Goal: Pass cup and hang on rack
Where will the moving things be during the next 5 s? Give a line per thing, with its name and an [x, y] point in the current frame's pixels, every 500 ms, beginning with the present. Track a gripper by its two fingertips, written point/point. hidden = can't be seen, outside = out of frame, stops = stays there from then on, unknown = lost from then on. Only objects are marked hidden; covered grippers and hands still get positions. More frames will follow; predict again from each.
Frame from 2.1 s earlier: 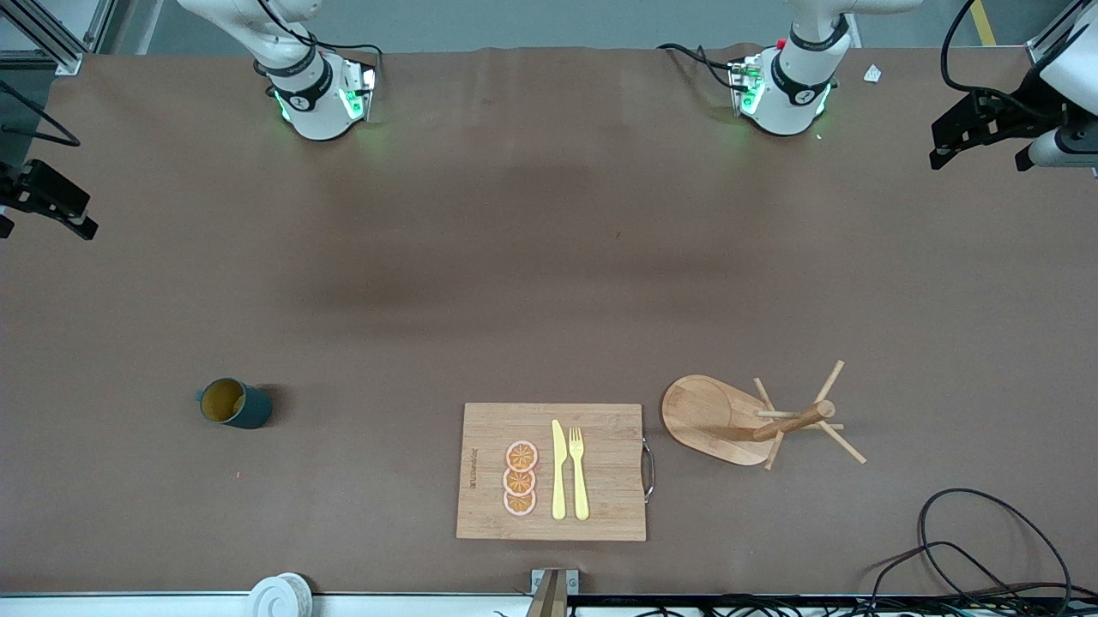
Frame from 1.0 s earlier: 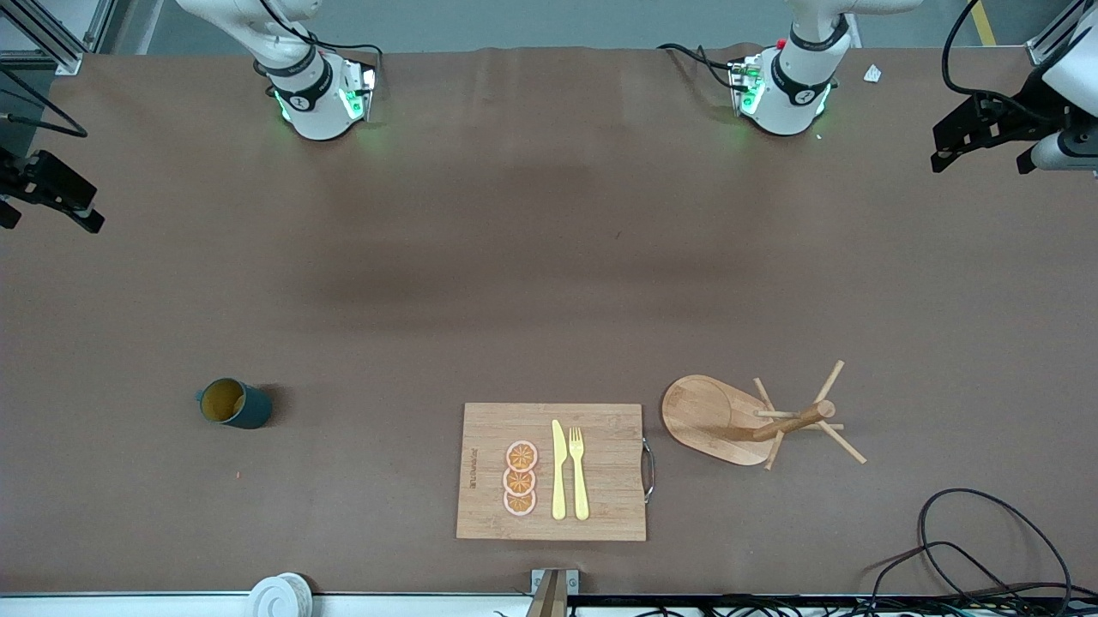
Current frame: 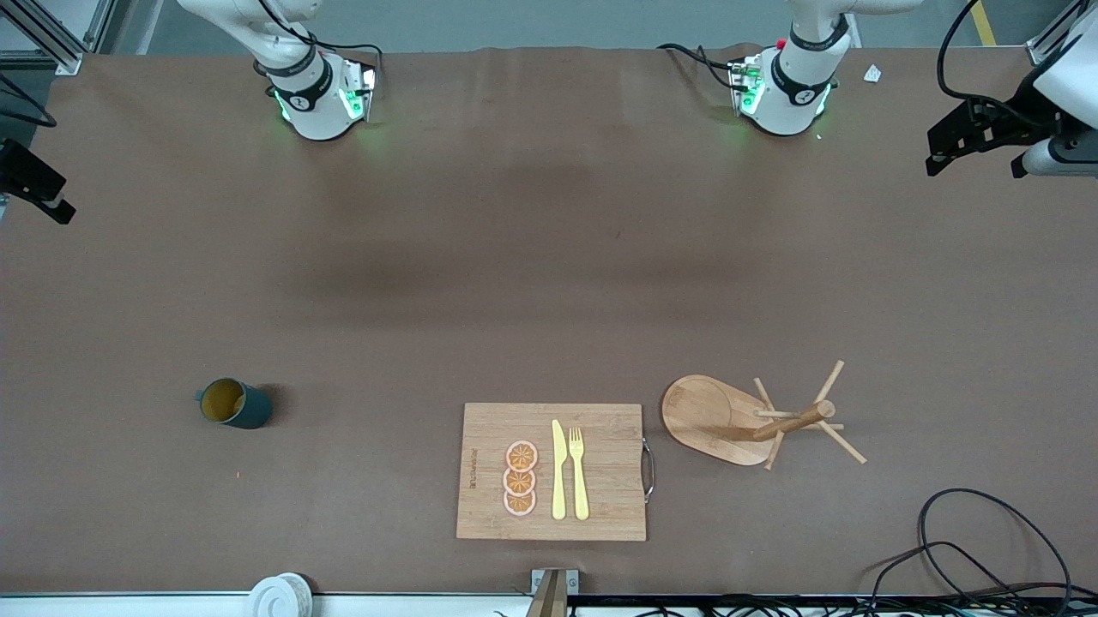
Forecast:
dark teal cup: [235, 405] [235, 405] [235, 405] [235, 405] [235, 405] [238, 409] [308, 396] [433, 363] [587, 314] [605, 316] [609, 319]
robot's left gripper: [930, 171]/[1009, 173] [927, 173]/[1006, 175] [927, 173]/[1006, 175] [926, 174]/[1005, 176] [923, 180]/[1001, 182] [923, 180]/[1001, 182] [924, 180]/[1002, 182] [919, 198]/[995, 201] [895, 243]/[967, 246] [866, 272]/[935, 275] [810, 276]/[875, 266]
robot's right gripper: outside/[68, 217] outside/[66, 218] [56, 256]/[123, 263] [185, 382]/[235, 387] [231, 404]/[268, 407] [241, 411]/[243, 411] [283, 407]/[285, 407] [450, 361]/[453, 362] [597, 315]/[599, 315] [603, 317]/[620, 320] [535, 337]/[584, 351]

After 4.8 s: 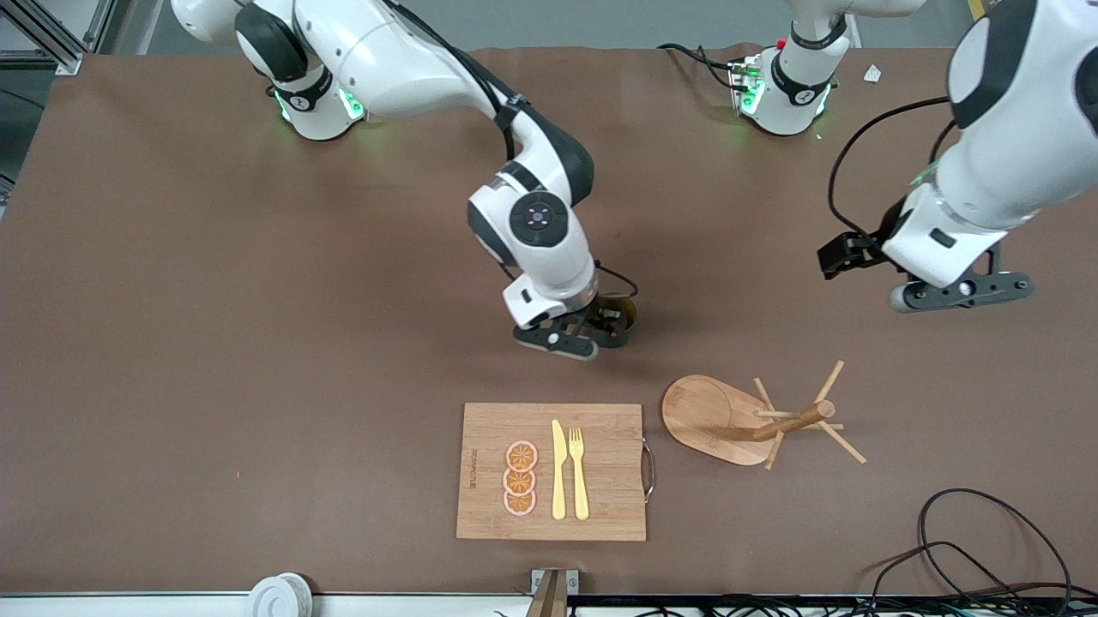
dark teal cup: [609, 319] [609, 319] [609, 319] [609, 319] [609, 319] [609, 319] [609, 319] [609, 319] [610, 317] [627, 318] [646, 318]
robot's left gripper: [830, 274]/[896, 268] [756, 292]/[815, 270] [670, 311]/[716, 277] [614, 317]/[648, 279] [577, 320]/[605, 284] [571, 322]/[596, 288] [572, 326]/[596, 294] [580, 323]/[595, 303] [584, 319]/[594, 304] [586, 315]/[591, 307] [598, 320]/[604, 310]
robot's right gripper: [569, 325]/[608, 334] [399, 364]/[455, 377] [185, 357]/[242, 374] [25, 288]/[89, 297] outside/[54, 245] outside/[57, 236] outside/[51, 236] outside/[44, 234] outside/[44, 233] outside/[44, 233] outside/[52, 235]

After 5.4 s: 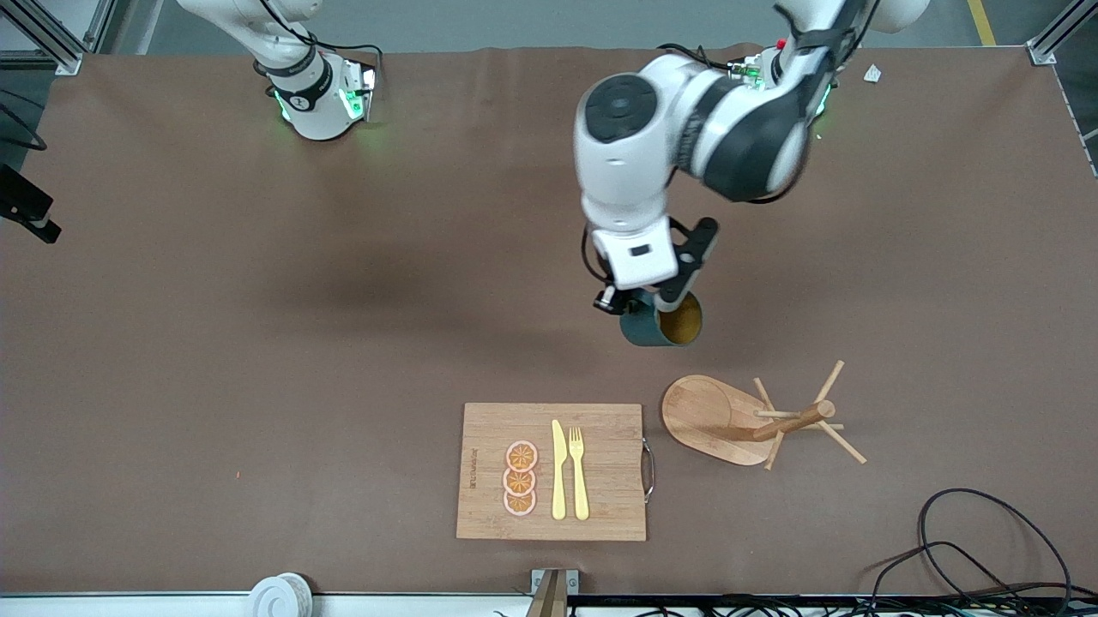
dark teal cup: [661, 319] [681, 328] [702, 359] [720, 389] [734, 402] [749, 412] [763, 422] stops
robot's left gripper: [624, 309]/[630, 298] [663, 312]/[669, 301] [702, 348]/[704, 335] [708, 383]/[708, 370] [744, 405]/[742, 391] [771, 423]/[768, 409] [772, 427]/[769, 413] [782, 445]/[772, 399] [794, 432]/[785, 369] [795, 366]/[813, 313] [882, 285]/[939, 258]

